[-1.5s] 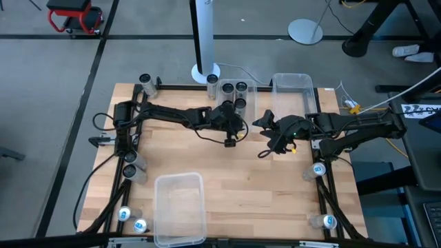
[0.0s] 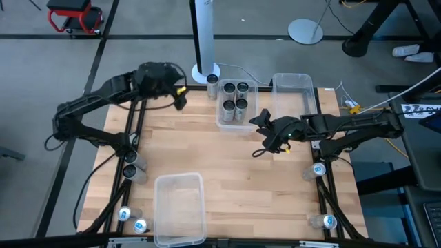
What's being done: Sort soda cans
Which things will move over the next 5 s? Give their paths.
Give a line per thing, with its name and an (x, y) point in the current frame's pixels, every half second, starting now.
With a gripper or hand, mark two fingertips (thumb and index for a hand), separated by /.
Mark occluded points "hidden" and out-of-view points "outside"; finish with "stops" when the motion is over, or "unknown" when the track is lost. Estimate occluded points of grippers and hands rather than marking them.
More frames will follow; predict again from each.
silver can with black top: (212, 87) (212, 87) (212, 87) (212, 87) (212, 87) (211, 87) (211, 87) (211, 87) (211, 88) (209, 88) (205, 99)
human hand: outside outside outside (175, 216)/(194, 235) (177, 218)/(195, 236) (174, 218)/(193, 237) (174, 221)/(191, 239) (175, 221)/(192, 239) (175, 224)/(191, 241) (169, 233)/(184, 244) (165, 239)/(181, 247)
robot's left gripper: (184, 76)/(191, 87) (197, 69)/(205, 78) (207, 64)/(215, 72) (209, 69)/(217, 76) (210, 74)/(217, 81) (206, 73)/(214, 81) (209, 75)/(216, 84) (208, 77)/(214, 85) (208, 78)/(214, 86) (208, 77)/(213, 85) (203, 78)/(209, 88)
robot's right gripper: (256, 130)/(249, 121) (258, 120)/(251, 112) stops

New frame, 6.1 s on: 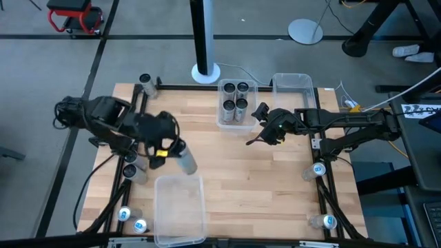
silver can with black top: (185, 158) (182, 180) hidden hidden hidden hidden hidden hidden hidden (194, 93) (194, 93)
clear plastic bin: (180, 209) (180, 209) (180, 209) (181, 207) (181, 193) (181, 173) (182, 155) (185, 134) (188, 118) (190, 109) (190, 107)
robot's left gripper: (181, 141)/(181, 154) (178, 165)/(177, 180) (185, 183)/(185, 198) (189, 181)/(190, 194) (193, 173)/(195, 186) (190, 155)/(193, 167) (188, 133)/(192, 144) (193, 114)/(196, 124) (192, 98)/(195, 108) (193, 88)/(197, 99) (192, 83)/(197, 95)

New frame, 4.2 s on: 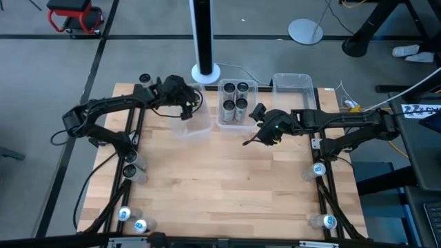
human hand: outside (145, 236)/(161, 246) (144, 240)/(158, 247) outside outside outside outside outside (95, 242)/(115, 246) (98, 240)/(117, 246) (98, 235)/(113, 241)
robot's left gripper: (194, 93)/(197, 104) (193, 84)/(197, 95) (192, 83)/(197, 94) (171, 81)/(181, 90) (150, 68)/(162, 74) (147, 69)/(160, 75) (149, 73)/(161, 77) (146, 71)/(157, 78) (145, 76)/(155, 85) (145, 78)/(154, 87) (145, 77)/(150, 89)
robot's right gripper: (257, 124)/(249, 116) (257, 124)/(249, 116) (257, 124)/(249, 116) (256, 124)/(248, 116) (246, 126)/(240, 118) (241, 132)/(237, 124) (239, 136)/(237, 128) (238, 130)/(237, 123) stops

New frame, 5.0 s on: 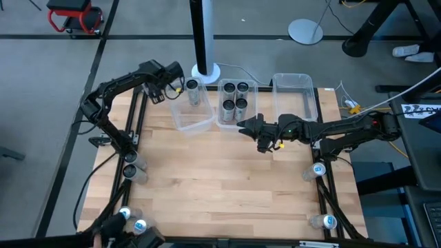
human hand: (98, 235)/(113, 241) (93, 225)/(104, 238) (94, 222)/(105, 235) (94, 222)/(107, 234) (95, 224)/(108, 235) (95, 226)/(108, 237) (99, 230)/(119, 240) (101, 231)/(122, 242) stops
robot's left gripper: (145, 77)/(150, 89) (141, 72)/(146, 84) (144, 72)/(150, 83) (142, 74)/(150, 85) (143, 75)/(150, 85) (144, 75)/(151, 85) (141, 70)/(151, 79) (141, 70)/(152, 78) (140, 74)/(150, 82) (139, 74)/(149, 82) (144, 75)/(152, 84)

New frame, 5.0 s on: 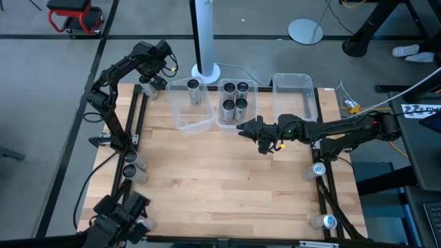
robot's left gripper: (144, 75)/(152, 84) (142, 75)/(151, 84) (142, 75)/(150, 83) (143, 75)/(150, 84) (146, 78)/(152, 87) (148, 81)/(151, 84) (149, 83)/(149, 84) (150, 84)/(150, 84) (150, 85)/(150, 85) (153, 88)/(153, 88) (152, 83)/(153, 85)

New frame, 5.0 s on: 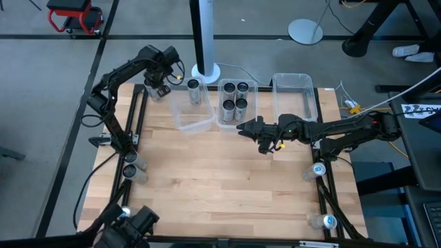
human hand: (101, 231)/(121, 245) (94, 232)/(110, 242) (101, 235)/(122, 244) (104, 235)/(124, 244) (108, 236)/(129, 243) (115, 237)/(136, 240) (121, 237)/(144, 236) (119, 235)/(140, 236) (113, 237)/(131, 237) (108, 235)/(125, 239) (107, 235)/(124, 242)
robot's left gripper: (152, 83)/(153, 85) (145, 76)/(151, 85) (146, 73)/(153, 80) (146, 69)/(154, 75) (144, 66)/(153, 74) (145, 66)/(154, 74) (143, 63)/(153, 70) (140, 67)/(155, 75) (141, 66)/(155, 76) (144, 71)/(158, 80) (144, 74)/(156, 85)

